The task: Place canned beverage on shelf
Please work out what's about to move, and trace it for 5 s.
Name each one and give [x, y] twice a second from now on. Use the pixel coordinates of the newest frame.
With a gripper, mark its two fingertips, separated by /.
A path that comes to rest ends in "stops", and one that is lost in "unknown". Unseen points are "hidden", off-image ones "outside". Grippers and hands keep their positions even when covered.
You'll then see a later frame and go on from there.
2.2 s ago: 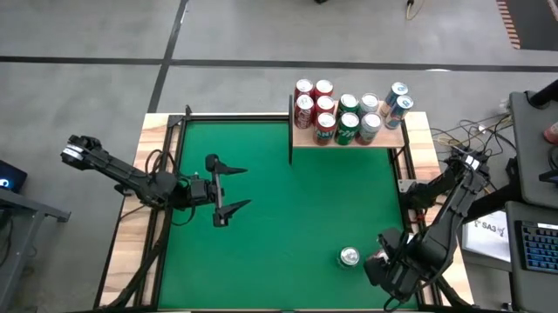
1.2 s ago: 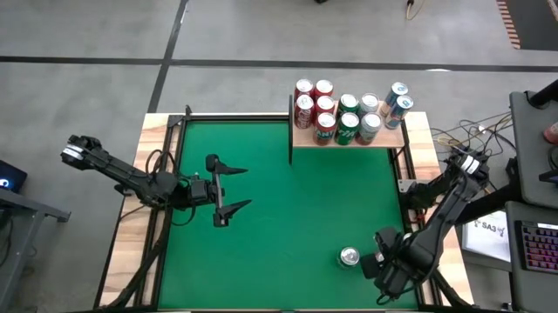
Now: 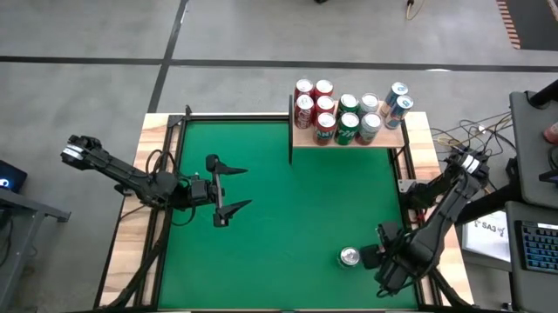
red soda can: [379, 258] [352, 218] [335, 206] [320, 199] [305, 193] [303, 190] [294, 185] [268, 174] [263, 172] [269, 172] [270, 167]
robot's left gripper: [247, 171]/[252, 199] [250, 177]/[252, 206] [279, 198]/[278, 225] [300, 185]/[303, 209] [302, 179]/[306, 201] [303, 180]/[307, 198] [297, 176]/[303, 195] [262, 162]/[270, 181] [264, 162]/[272, 181] [268, 160]/[278, 180] [268, 159]/[279, 181]
robot's right gripper: [379, 255]/[397, 251] [355, 224]/[370, 217] [321, 200]/[334, 189] [309, 196]/[321, 184] [304, 196]/[315, 184] [302, 198]/[316, 182] [302, 183]/[313, 158] [291, 194]/[300, 167] [265, 184]/[275, 157] [259, 179]/[267, 158] [261, 170]/[270, 150]

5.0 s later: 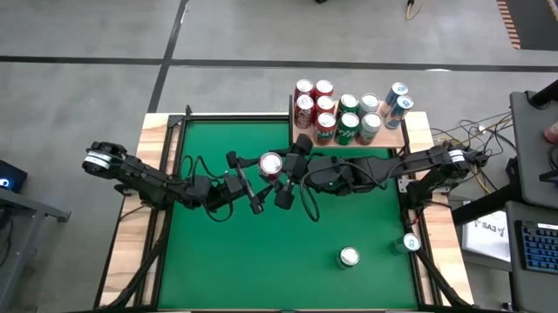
red soda can: [270, 167] [278, 155] [288, 136] [293, 134] [296, 135] [295, 142] [292, 162] [290, 181] [286, 185] [282, 169] [282, 165]
robot's left gripper: [268, 159]/[279, 181] [264, 154]/[277, 175] [261, 152]/[275, 172] [260, 152]/[274, 171] [260, 152]/[274, 172] [261, 152]/[274, 172] [277, 166]/[282, 190] [287, 176]/[285, 199] [295, 177]/[295, 196] [284, 156]/[291, 172] [283, 154]/[290, 171]
robot's right gripper: [261, 170]/[270, 150] [268, 157]/[278, 137] [281, 137]/[292, 120] [286, 135]/[297, 119] [286, 136]/[297, 122] [288, 135]/[300, 122] [286, 173]/[288, 153] [281, 191]/[281, 171] [279, 194]/[278, 173] [281, 184]/[284, 159] [287, 181]/[293, 157]

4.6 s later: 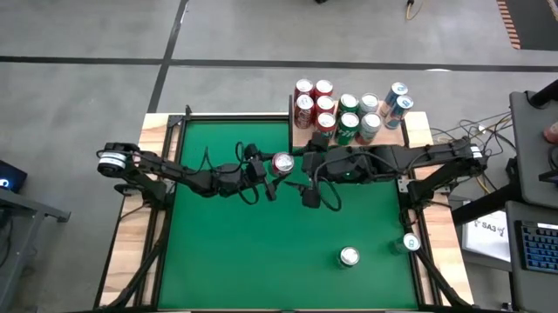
red soda can: [282, 165] [282, 165] [281, 166] [281, 166] [287, 159] [295, 149] hidden hidden hidden hidden hidden
robot's left gripper: [283, 155]/[290, 171] [283, 154]/[290, 171] [283, 155]/[291, 172] [284, 156]/[292, 174] [283, 155]/[292, 176] [277, 152]/[286, 173] [259, 147]/[268, 168] [244, 143]/[253, 164] stops
robot's right gripper: [284, 182]/[288, 156] [286, 177]/[294, 154] [280, 175]/[288, 152] [275, 173]/[281, 155] [282, 167]/[288, 149] [290, 147]/[299, 129] [294, 136]/[303, 119] [294, 133]/[305, 118] stops

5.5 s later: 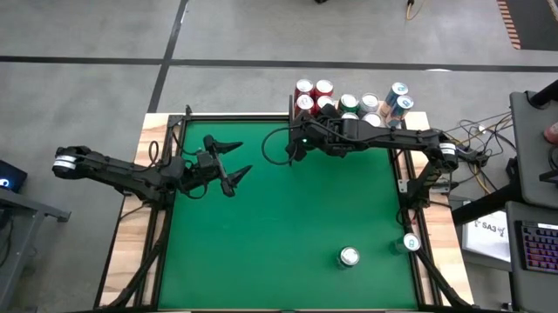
robot's right gripper: [296, 130]/[308, 118] [294, 129]/[307, 116] [294, 129]/[307, 116] [294, 130]/[308, 116] [294, 129]/[308, 115] [293, 126]/[307, 112] [285, 138]/[295, 126] [300, 135]/[300, 135] [303, 128]/[303, 128] [295, 145]/[295, 144] [302, 202]/[302, 202]

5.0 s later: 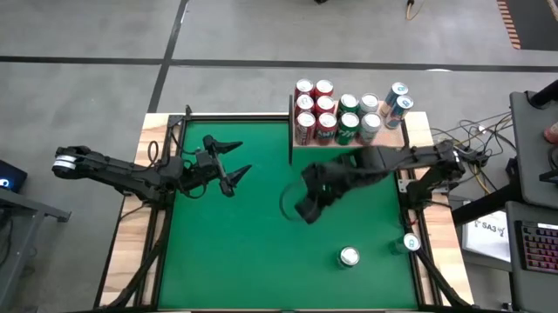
green soda can: [348, 258] [348, 258] [348, 258] hidden hidden hidden hidden hidden [302, 189] stops
robot's left gripper: [243, 143]/[251, 164] [243, 144]/[251, 165] [242, 145]/[250, 166] [241, 144]/[249, 166] [241, 144]/[249, 166] [241, 144]/[249, 166] [241, 145]/[249, 166] [262, 175]/[260, 200] [294, 180]/[294, 204] [303, 174]/[306, 197] [302, 175]/[306, 194]
robot's right gripper: [304, 206]/[304, 206] [357, 247]/[357, 247] [361, 257]/[361, 257] [348, 260]/[357, 254] [341, 263]/[361, 252] [339, 261]/[359, 253] [336, 256]/[352, 248] [304, 218]/[317, 206] [301, 197]/[315, 184] stops

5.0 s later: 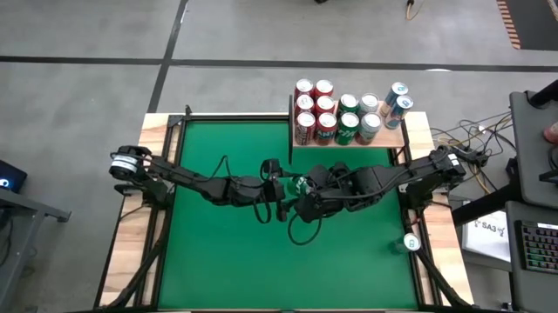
green soda can: [301, 186] [300, 182] [290, 169] [290, 168] [290, 170] [289, 173] [289, 174] [290, 173] [304, 167] [331, 162] [344, 168]
robot's left gripper: [302, 175]/[306, 194] [298, 170]/[303, 189] [286, 160]/[297, 176] [286, 161]/[297, 176] [287, 162]/[298, 177] [289, 167]/[299, 183] [289, 167]/[299, 184] [288, 167]/[299, 184] [287, 165]/[301, 188] [294, 174]/[303, 200] [284, 178]/[286, 205]
robot's right gripper: [300, 196]/[315, 181] [297, 190]/[311, 173] [301, 185]/[314, 167] [299, 189]/[311, 168] [293, 181]/[305, 160] [282, 184]/[293, 162] [280, 184]/[290, 162] [281, 180]/[290, 160] [292, 175]/[300, 155] [324, 165]/[334, 146] [340, 175]/[348, 157]

